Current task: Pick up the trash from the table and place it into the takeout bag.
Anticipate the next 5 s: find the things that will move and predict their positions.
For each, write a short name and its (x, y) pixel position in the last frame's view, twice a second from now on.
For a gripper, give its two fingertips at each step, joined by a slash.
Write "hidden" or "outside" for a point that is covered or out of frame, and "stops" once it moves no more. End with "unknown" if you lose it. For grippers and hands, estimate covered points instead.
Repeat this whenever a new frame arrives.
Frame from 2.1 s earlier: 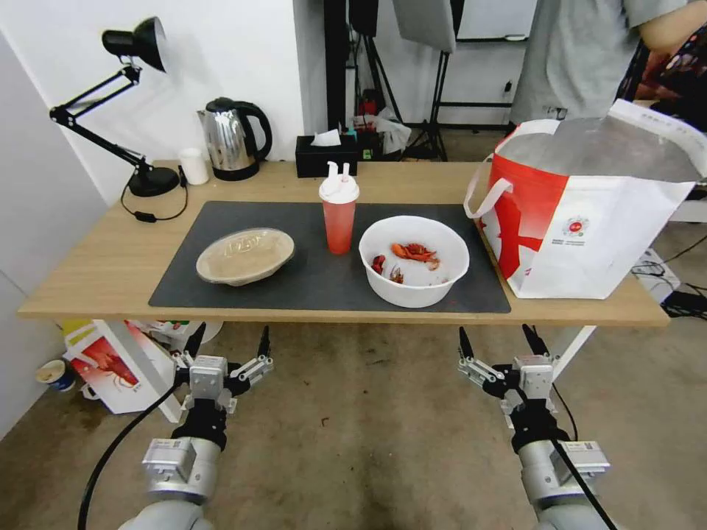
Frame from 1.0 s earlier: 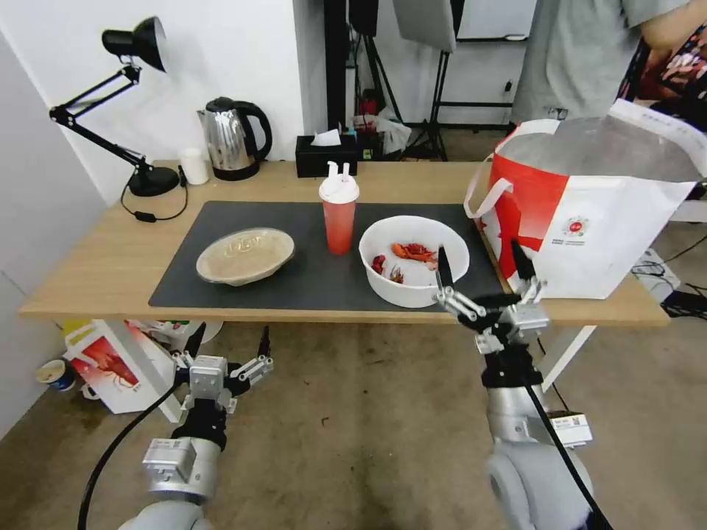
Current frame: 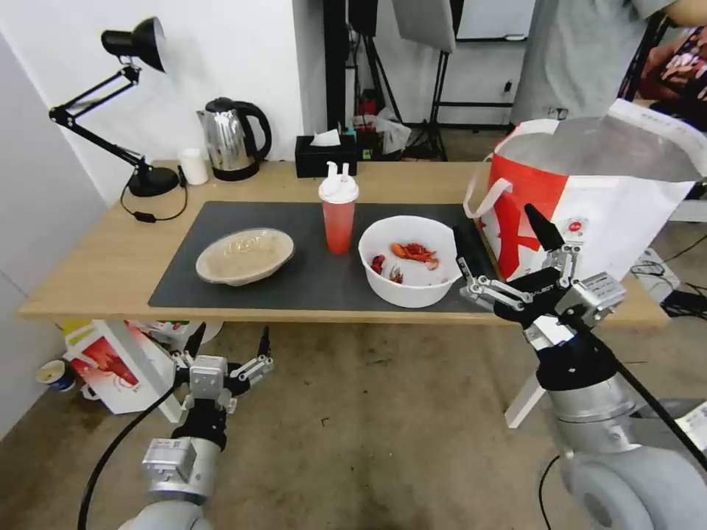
right gripper: (455, 227)/(527, 204) (442, 230)/(507, 206) (408, 255)/(461, 224) (380, 254)/(425, 219) (377, 255)/(418, 218) (381, 244)/(418, 208) (390, 227)/(421, 191) (408, 206)/(435, 171) (429, 190)/(454, 154) (411, 214)/(431, 175) (383, 249)/(399, 205)

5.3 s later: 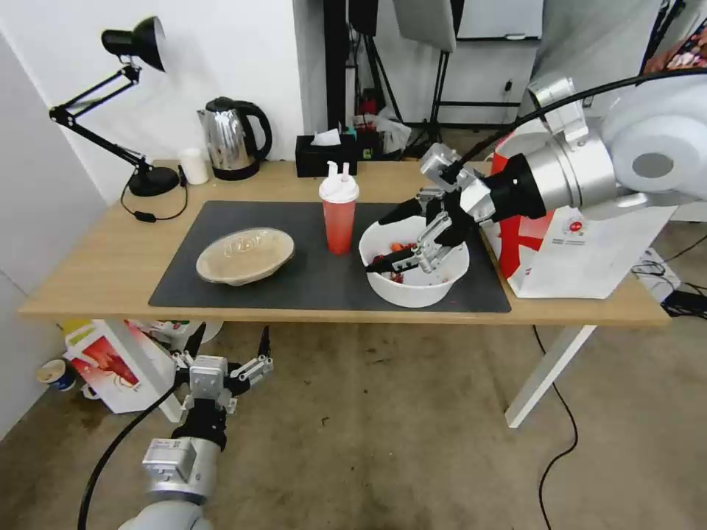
right gripper: (366, 269)/(379, 223) (372, 261)/(387, 216) (388, 280)/(399, 235) (397, 289)/(406, 245) (401, 288)/(410, 246) (400, 282)/(410, 243) (400, 285)/(410, 247) (400, 287)/(411, 251) (397, 290)/(407, 256) (395, 294)/(404, 261) (396, 300)/(405, 268)

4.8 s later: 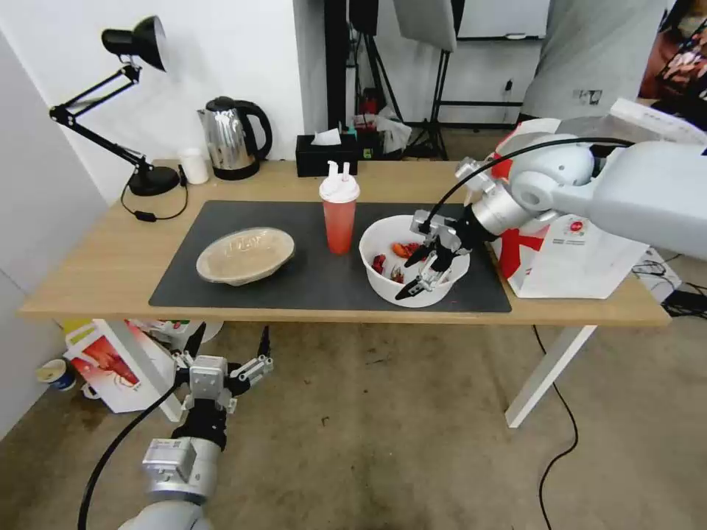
white plastic bowl with crayfish shells: (414, 261) (414, 261) (414, 261) (414, 261) (410, 269) (411, 269) (413, 263) (419, 243) (412, 215) (407, 180) (417, 146)
right gripper: (395, 298)/(404, 266) (398, 304)/(407, 272) (399, 307)/(407, 276) (397, 310)/(405, 285) (399, 299)/(403, 292) (402, 297)/(407, 289) (405, 283)/(410, 276) (407, 248)/(411, 243) (399, 220)/(403, 214) (393, 183)/(398, 178) (405, 147)/(410, 142)

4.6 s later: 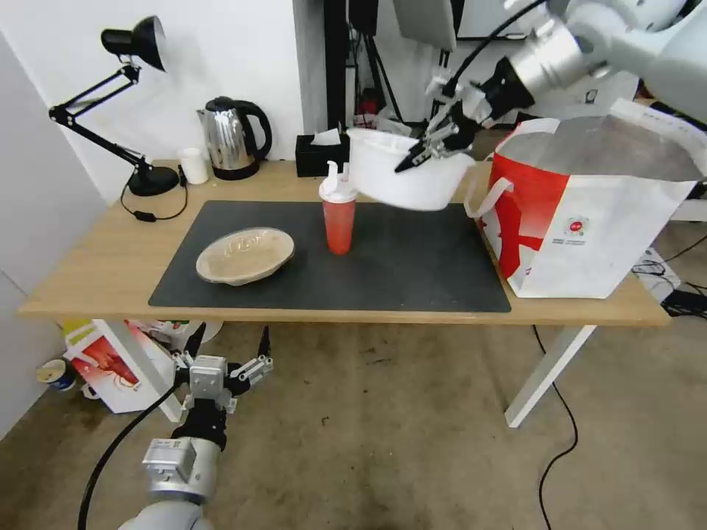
white plastic bowl with crayfish shells: (409, 170) (419, 140) (454, 100) (497, 93) (539, 86) (573, 95) (597, 108) (594, 119) (588, 123) (581, 141) hidden
right gripper: (395, 171)/(400, 166) (408, 141)/(412, 136) (443, 98)/(447, 94) (486, 91)/(491, 86) (529, 83)/(534, 79) (563, 93)/(567, 88) (588, 107)/(592, 102) (584, 119)/(589, 115) (579, 124)/(583, 119) (579, 127)/(581, 119) (562, 121)/(570, 98)

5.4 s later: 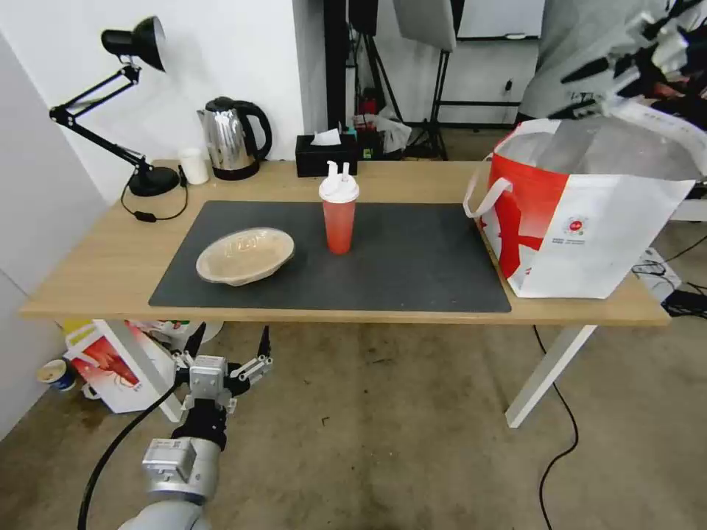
right gripper: (548, 117)/(561, 81) (528, 58)/(569, 36) (515, 25)/(578, 1) (509, 84)/(570, 42) (510, 113)/(572, 79) (513, 153)/(585, 131) (509, 212)/(591, 205) (477, 270)/(560, 270) (424, 313)/(501, 309) (414, 329)/(489, 322) (412, 331)/(489, 325)

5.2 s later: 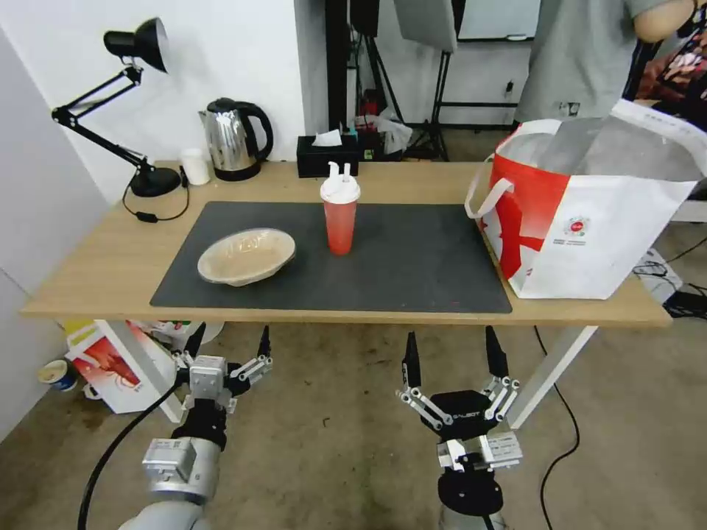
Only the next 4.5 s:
right gripper: (411, 332)/(489, 326) (425, 297)/(513, 287) (451, 243)/(529, 232) (407, 211)/(471, 193) (380, 214)/(434, 196) (359, 216)/(405, 197) (353, 215)/(397, 197) (347, 222)/(389, 204) (339, 229)/(380, 213) (336, 228)/(377, 212)

